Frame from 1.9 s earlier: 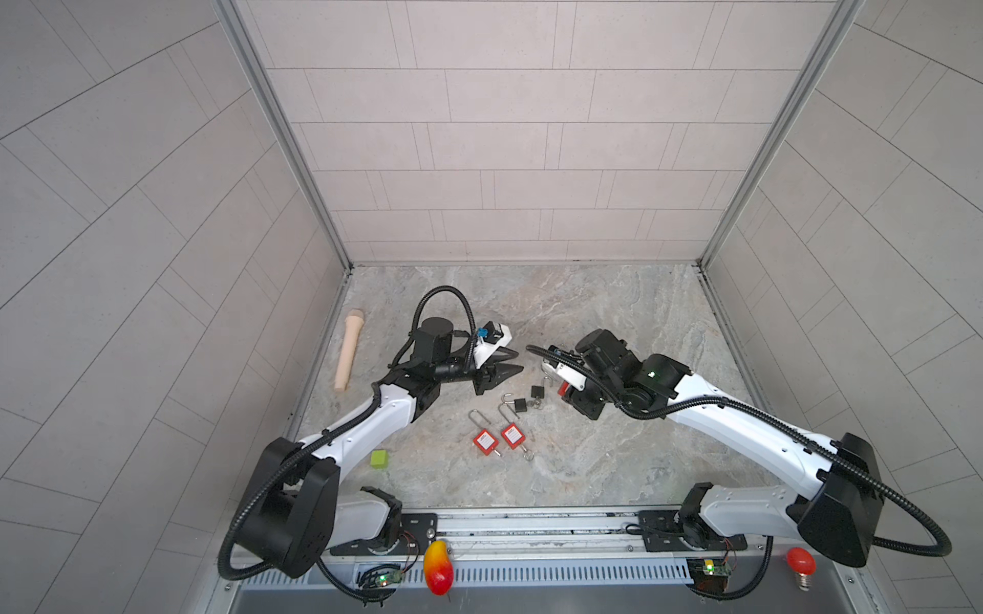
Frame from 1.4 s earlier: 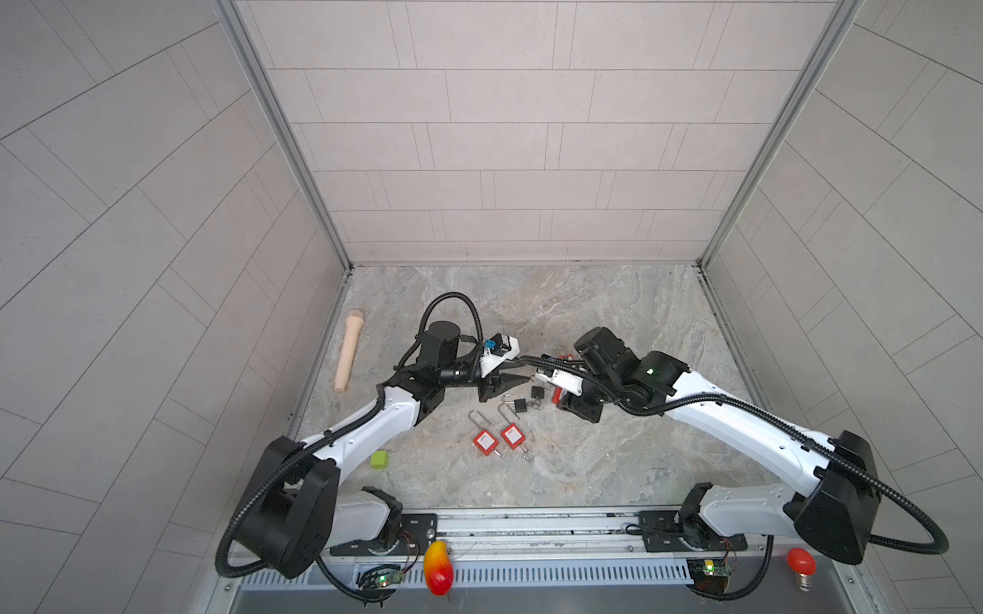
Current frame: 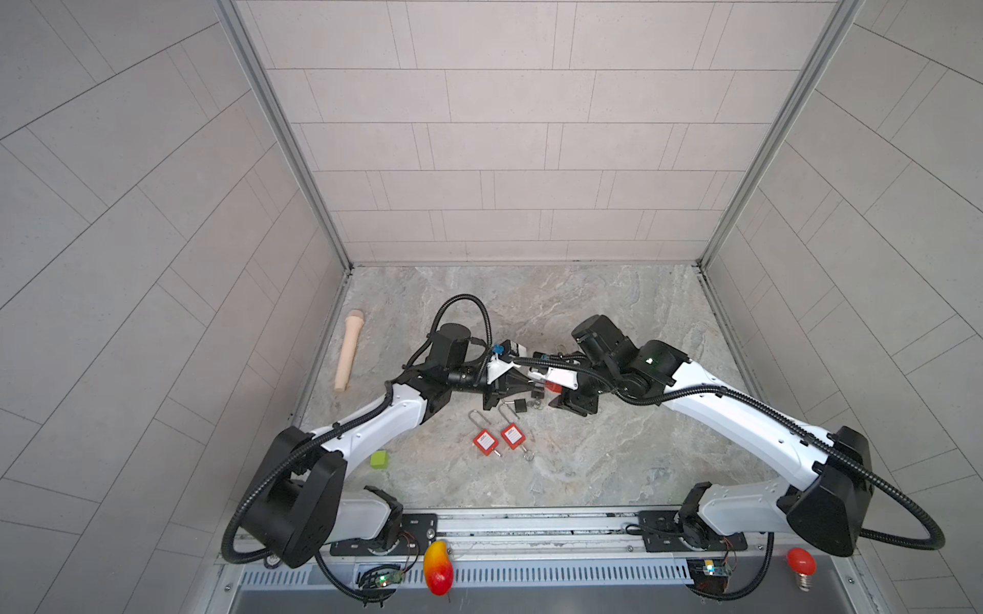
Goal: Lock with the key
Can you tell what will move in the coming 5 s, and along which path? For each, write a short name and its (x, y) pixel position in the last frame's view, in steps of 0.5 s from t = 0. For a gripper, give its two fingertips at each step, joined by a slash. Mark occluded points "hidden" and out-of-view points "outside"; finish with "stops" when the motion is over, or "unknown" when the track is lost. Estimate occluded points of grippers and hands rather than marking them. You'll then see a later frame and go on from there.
right gripper: (548, 404)/(558, 391) (553, 401)/(561, 390) (557, 399)/(564, 388) (558, 397)/(565, 386) (554, 394)/(562, 383) (551, 396)/(561, 380) (578, 400)/(589, 379) (581, 396)/(586, 379) (576, 392)/(581, 378) stops

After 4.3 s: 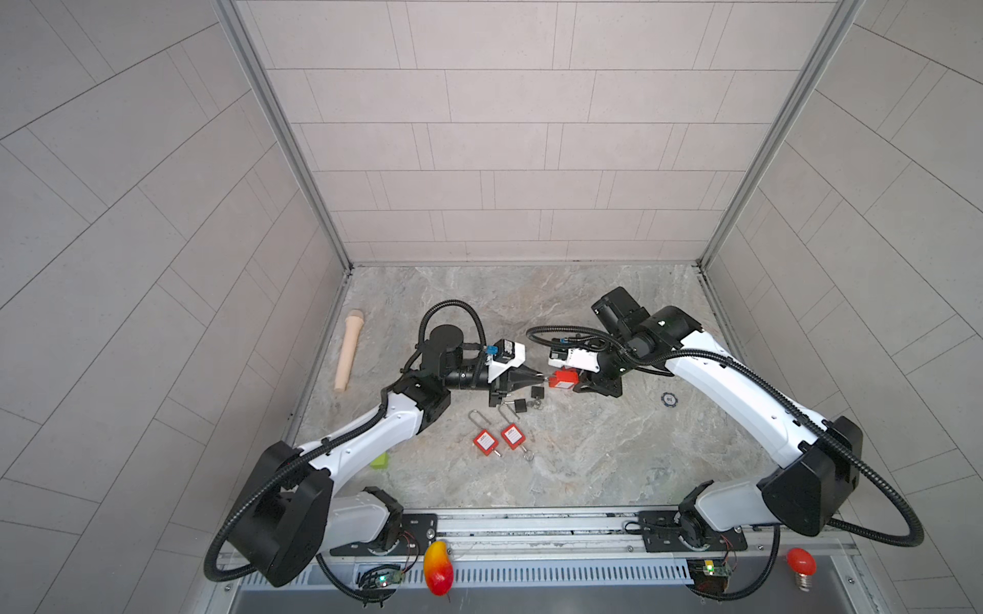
red padlock: (565, 378) (565, 380) (564, 383) (563, 383) (562, 382) (551, 376) (542, 358) (537, 358) (530, 360) (523, 365) (525, 369)
left gripper: (545, 375)/(545, 381) (545, 376)/(545, 381) (544, 377)/(544, 382) (543, 378)/(543, 382) (542, 378)/(542, 382) (533, 371)/(533, 376) (531, 348)/(530, 355) stops
right gripper: (573, 388)/(579, 378) (575, 390)/(580, 380) (577, 391)/(580, 383) (579, 391)/(582, 383) (582, 391)/(585, 382) (602, 394)/(607, 382) (591, 358)/(597, 348) (587, 360)/(587, 349) (574, 364)/(571, 353) (559, 370)/(556, 358) (556, 371)/(553, 359)

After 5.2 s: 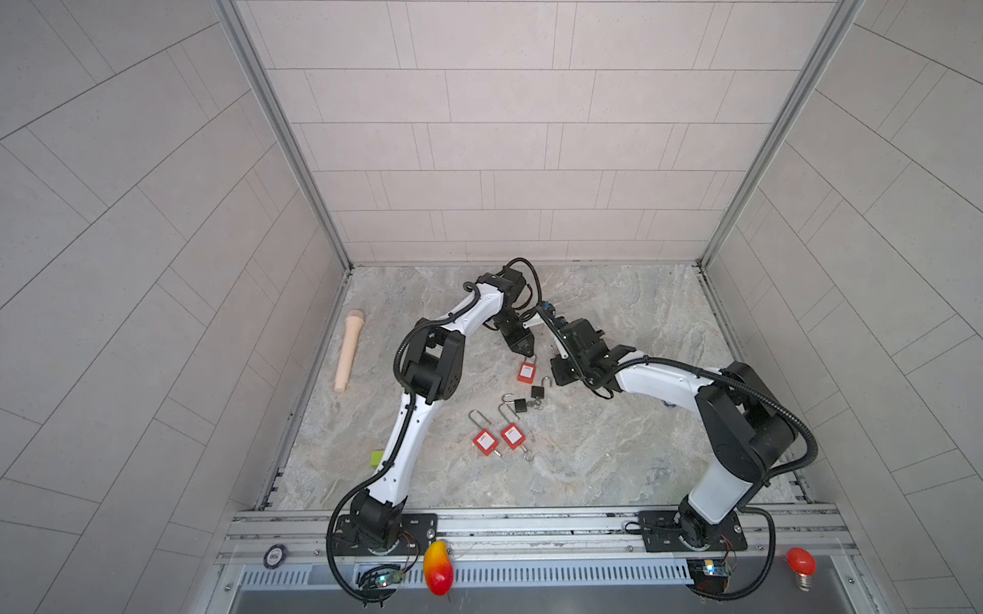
left gripper: (534, 353)/(528, 358) (516, 333)/(507, 339) (508, 358)/(501, 364) (513, 369)/(506, 375) (520, 379)/(512, 386) (531, 381)/(523, 387) (539, 381)/(531, 388) (533, 370)/(524, 379) (535, 372)/(527, 381) (522, 364)/(515, 374) (505, 353)/(499, 363)
right gripper: (555, 371)/(551, 359) (547, 370)/(542, 356) (544, 373)/(538, 359) (547, 369)/(542, 356) (558, 368)/(553, 356) (569, 372)/(563, 356) (578, 377)/(571, 355) (575, 375)/(569, 349) (573, 376)/(567, 350) (562, 383)/(557, 360) (549, 392)/(545, 372)

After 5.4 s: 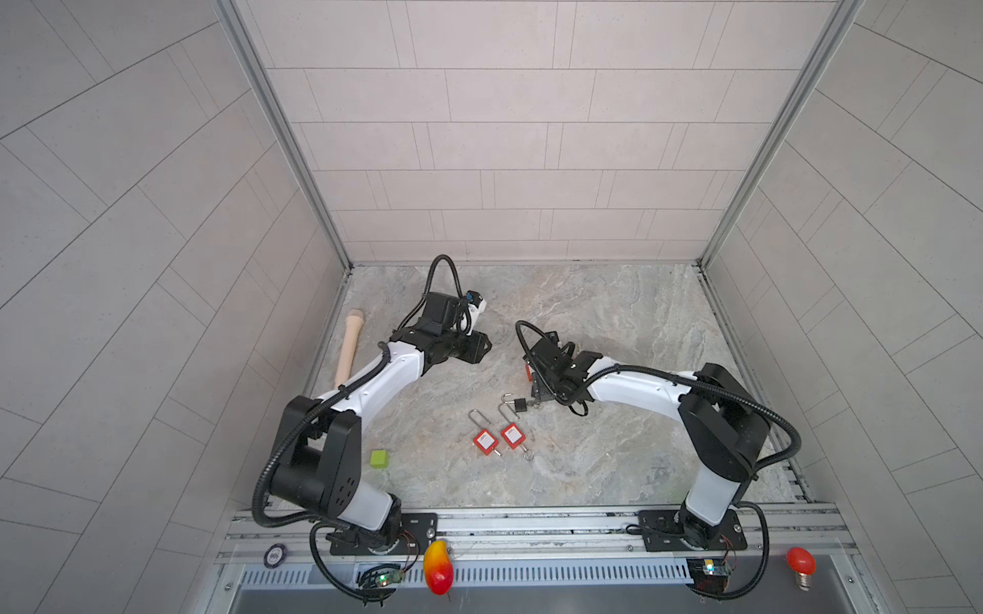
left gripper: (491, 344)/(485, 355) (490, 347)/(485, 358) (488, 350)/(484, 361) (490, 348)/(486, 359) (491, 345)/(488, 356) (493, 342)/(490, 353) (495, 344)/(491, 353) (503, 343)/(507, 356) (515, 344)/(520, 361) (525, 350)/(527, 370) (528, 361)/(528, 380)

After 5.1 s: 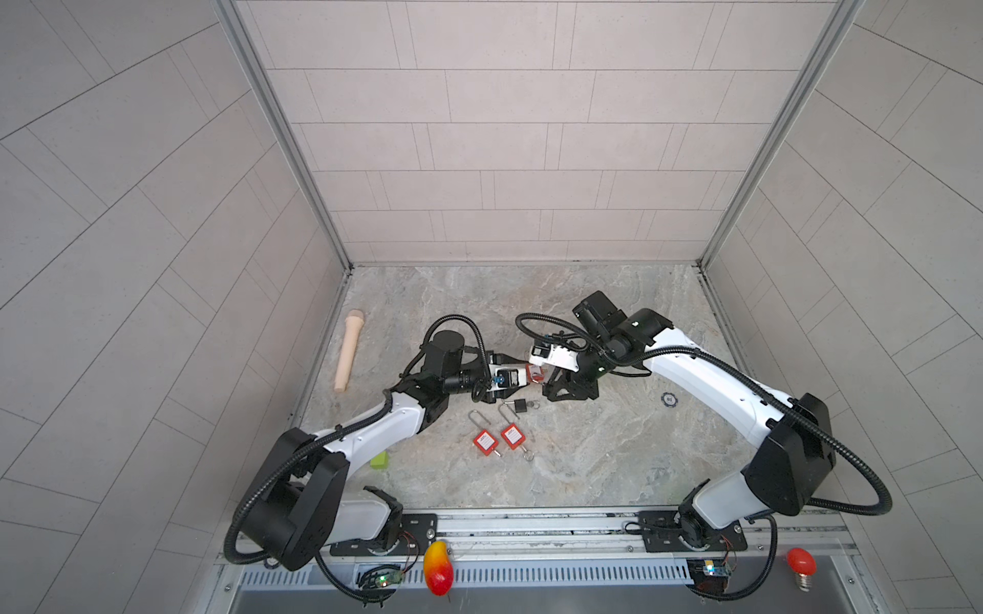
small black padlock: (545, 391) (544, 390) (542, 388) (543, 383) (546, 375) stops
right gripper: (542, 393)/(545, 387) (539, 391)/(544, 385) (539, 391)/(544, 384) (542, 386)/(546, 380) (546, 379)/(549, 372) (545, 377)/(548, 369) stops

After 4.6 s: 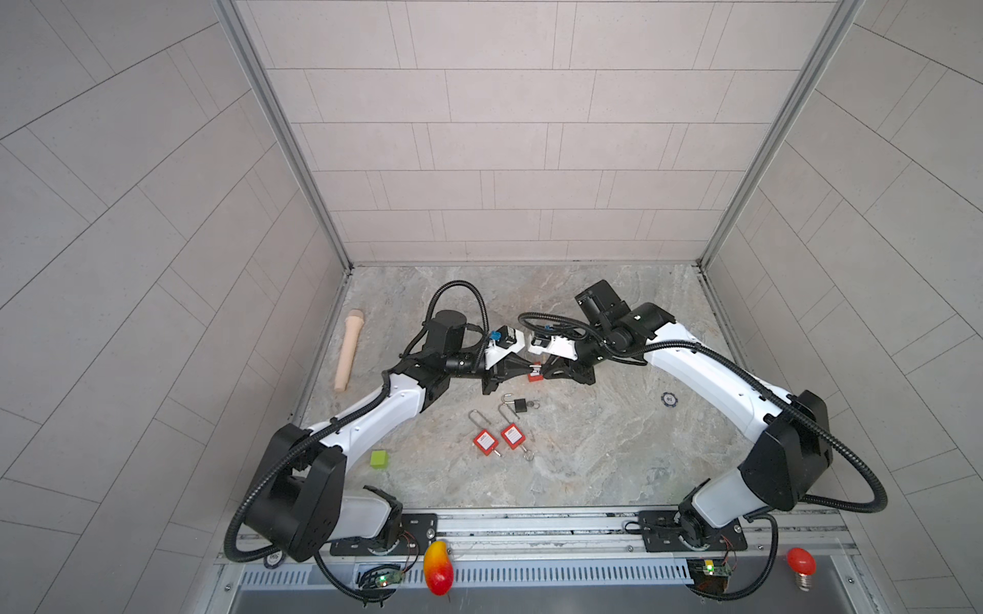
right gripper: (541, 373)/(544, 367) (541, 371)/(544, 365) (541, 367)/(544, 361) (541, 365)/(544, 359) (538, 363)/(542, 355) (545, 367)/(550, 355) (557, 372)/(559, 356) (554, 370)/(557, 360) (550, 369)/(554, 361) (554, 370)/(558, 362) (568, 376)/(573, 365)

